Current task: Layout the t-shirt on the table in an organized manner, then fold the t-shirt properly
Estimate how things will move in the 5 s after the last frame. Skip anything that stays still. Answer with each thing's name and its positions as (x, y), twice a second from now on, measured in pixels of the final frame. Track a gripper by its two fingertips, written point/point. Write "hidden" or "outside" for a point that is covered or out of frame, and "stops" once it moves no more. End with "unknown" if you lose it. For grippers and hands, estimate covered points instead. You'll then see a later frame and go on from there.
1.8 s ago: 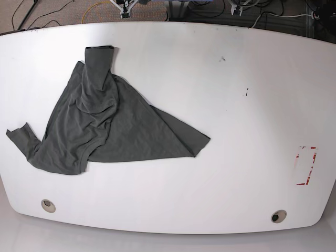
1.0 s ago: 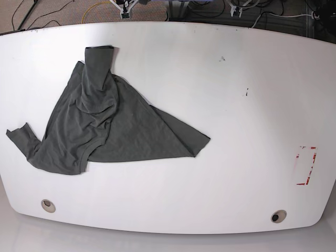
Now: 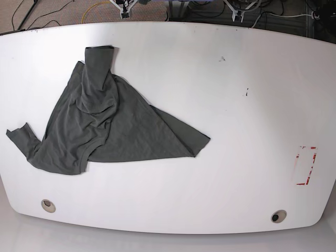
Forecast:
robot's left gripper: (236, 6)/(230, 5) (235, 2)/(229, 1) (235, 3)/(230, 2) (237, 9)/(232, 8) (237, 9)/(232, 8) outside (237, 2)/(232, 1) outside outside outside outside
robot's right gripper: (135, 1)/(130, 1) (135, 1)/(131, 2) (135, 1)/(131, 1) (135, 2)/(131, 2) (135, 2)/(131, 2) (135, 6)/(131, 7) (135, 4)/(131, 4) (133, 4)/(129, 4) outside outside outside

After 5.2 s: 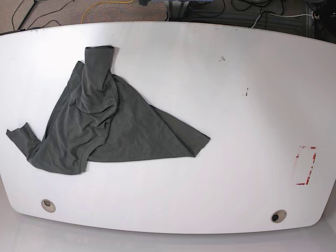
robot's left gripper: outside (275, 5)/(268, 3) (276, 25)/(269, 23) (276, 50)/(268, 49) (278, 77)/(264, 77) (279, 96)/(259, 96) (278, 104)/(258, 105) stops
robot's right gripper: outside outside (116, 8)/(110, 9) (110, 39)/(104, 39) (111, 85)/(102, 86) (112, 117)/(94, 117) (115, 107)/(98, 108) (119, 101)/(103, 103) (122, 105)/(106, 106) (123, 106)/(107, 107) (116, 107)/(115, 107)

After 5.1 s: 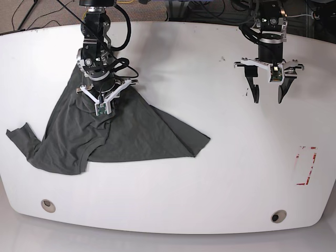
dark grey t-shirt: (104, 126) (104, 126) (105, 126) (105, 126) (105, 126) (105, 126) (105, 126) (107, 126) (119, 129) (153, 137) (171, 149)
robot's left gripper: (279, 103)/(259, 103) (267, 110)/(248, 109) (262, 134)/(244, 135) (236, 140)/(220, 138) (216, 141)/(200, 138) (210, 148)/(194, 145) (205, 148)/(197, 147) (201, 146)/(200, 146) (220, 149)/(219, 149) (257, 171)/(256, 171) (274, 193)/(273, 193)
robot's right gripper: (116, 108)/(115, 108) (110, 122)/(110, 122) (104, 133)/(104, 134) (104, 134)/(103, 134) (105, 134)/(104, 134) (105, 134)/(104, 134) (105, 134)/(104, 134) (105, 134)/(104, 135) (87, 144)/(87, 144) (81, 165)/(80, 165) (70, 191)/(69, 191)

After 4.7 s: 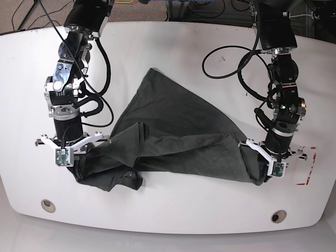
dark grey t-shirt: (167, 140) (173, 155) (193, 180) (188, 207) (190, 230) (199, 234) (200, 214) (185, 187) (163, 159) (163, 152) (178, 170)
robot's left gripper: (263, 180)/(262, 180) (288, 205)/(287, 205) (317, 243)/(316, 243) outside outside outside outside (301, 244)/(300, 244) (288, 194)/(287, 194) (290, 152)/(289, 152) (289, 183)/(288, 182)
robot's right gripper: (79, 175)/(78, 175) (63, 206)/(62, 206) (48, 245)/(47, 244) outside outside outside outside (36, 231)/(35, 231) (43, 168)/(42, 168) (49, 136)/(48, 136) (48, 160)/(47, 160)

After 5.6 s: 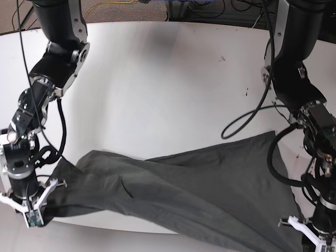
dark grey t-shirt: (197, 192) (187, 221) (179, 235) (172, 214) (162, 176) (162, 145) (171, 123) (176, 107) (173, 114) (172, 115) (172, 117)
robot's left gripper: outside outside outside outside (303, 209)/(302, 209) (300, 134)/(299, 133) (299, 82)/(298, 82) (302, 57)/(301, 57) (305, 95)/(304, 94) (302, 109)/(301, 109) (298, 117)/(297, 116)
robot's right gripper: (37, 219)/(36, 219) outside outside (4, 241)/(3, 241) (19, 175)/(18, 175) (34, 126)/(33, 126) (52, 86)/(51, 86) (58, 65)/(57, 66) (58, 77)/(57, 77) (59, 90)/(58, 90) (65, 94)/(64, 94)

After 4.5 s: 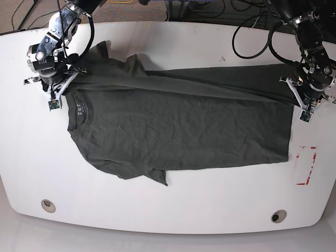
robot's left gripper: (302, 109)/(301, 109) (298, 117)/(297, 116) (290, 116)/(288, 115) (299, 126)/(282, 119) (307, 141)/(289, 133) (308, 138)/(290, 130) (307, 137)/(289, 129) (307, 137)/(289, 129) (305, 133)/(287, 125) (303, 126)/(285, 118) (302, 123)/(285, 114)
robot's right gripper: (59, 90)/(58, 90) (65, 94)/(64, 94) (73, 95)/(65, 96) (68, 102)/(48, 103) (82, 74)/(62, 75) (95, 61)/(76, 62) (107, 62)/(89, 62) (102, 63)/(102, 63) (103, 75)/(103, 75) (103, 101)/(102, 101) (104, 117)/(104, 117)

